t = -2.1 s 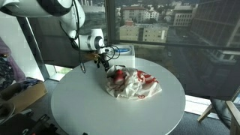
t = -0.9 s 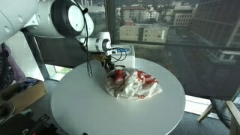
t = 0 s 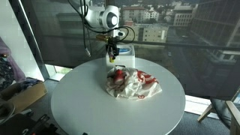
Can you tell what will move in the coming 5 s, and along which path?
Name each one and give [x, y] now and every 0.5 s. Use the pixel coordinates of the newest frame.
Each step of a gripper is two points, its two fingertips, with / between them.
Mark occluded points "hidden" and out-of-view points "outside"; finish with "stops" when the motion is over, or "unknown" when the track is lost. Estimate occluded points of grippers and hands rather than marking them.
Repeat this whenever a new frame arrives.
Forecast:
white and red plastic bag: [133, 84] [133, 84] [134, 84] [136, 85] [138, 86] stops
yellow tub with purple lid: [112, 59] [119, 70] [121, 70] [123, 70] [126, 70] [129, 72] [128, 72] stops
gripper: [115, 60]/[111, 58] [122, 71]/[118, 69] [122, 73]/[118, 71] [125, 73]/[121, 71] [127, 71]/[123, 69] [131, 72]/[127, 69] [130, 76]/[126, 74] [135, 73]/[128, 69] [123, 68]/[117, 63] [117, 70]/[111, 66] [119, 72]/[113, 69]

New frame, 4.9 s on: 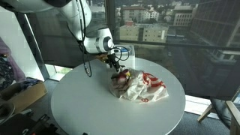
white and red plastic bag: [138, 86] [138, 86] [138, 86] [138, 86] [134, 84] [122, 80] [112, 81] [106, 83] stops
yellow tub with purple lid: [127, 73] [127, 73] [127, 73] [127, 73] [126, 72] [121, 71] [114, 74] [105, 75] [102, 75] stops
red plush radish with green leaves: [121, 78] [121, 78] [121, 78] [122, 79] [120, 77] [115, 75] [108, 78] [100, 82] [97, 83] stops
gripper: [118, 72]/[112, 68] [120, 74]/[115, 71] [120, 76]/[118, 75] [119, 77]/[119, 77] [112, 67]/[112, 67] [102, 57]/[102, 57] [83, 72]/[83, 72] [83, 71]/[79, 68] [103, 65]/[95, 61] [117, 85]/[111, 81] [126, 95]/[120, 90]

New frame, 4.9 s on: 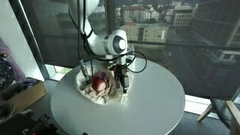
gripper: [125, 94]/[119, 89] [125, 95]/[119, 90] [120, 94]/[113, 89] [115, 98]/[108, 93] [120, 101]/[114, 95] [124, 104]/[117, 98] [124, 102]/[118, 96] [122, 103]/[119, 99] [121, 102]/[121, 102] [115, 105]/[115, 105] [104, 94]/[104, 94]

